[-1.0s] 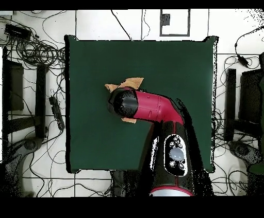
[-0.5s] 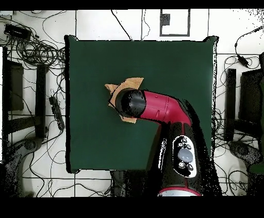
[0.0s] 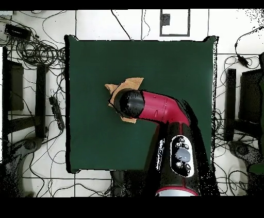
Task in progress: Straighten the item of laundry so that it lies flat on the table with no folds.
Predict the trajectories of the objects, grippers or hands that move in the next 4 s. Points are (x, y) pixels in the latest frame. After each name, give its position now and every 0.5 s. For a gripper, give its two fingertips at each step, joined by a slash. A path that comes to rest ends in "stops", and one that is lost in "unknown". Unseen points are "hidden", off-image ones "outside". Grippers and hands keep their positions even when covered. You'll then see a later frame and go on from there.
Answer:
tan cloth: (126, 99) (126, 99) (126, 99) (126, 98) (126, 97) (126, 96) (127, 94) (144, 87) (172, 87)
gripper: (133, 97)/(141, 97) (124, 99)/(133, 99) (122, 99)/(130, 99) (120, 98)/(128, 97) (120, 96)/(127, 95) (124, 94)/(124, 94) (127, 94)/(127, 94) (145, 88)/(145, 88) (184, 82)/(184, 82)

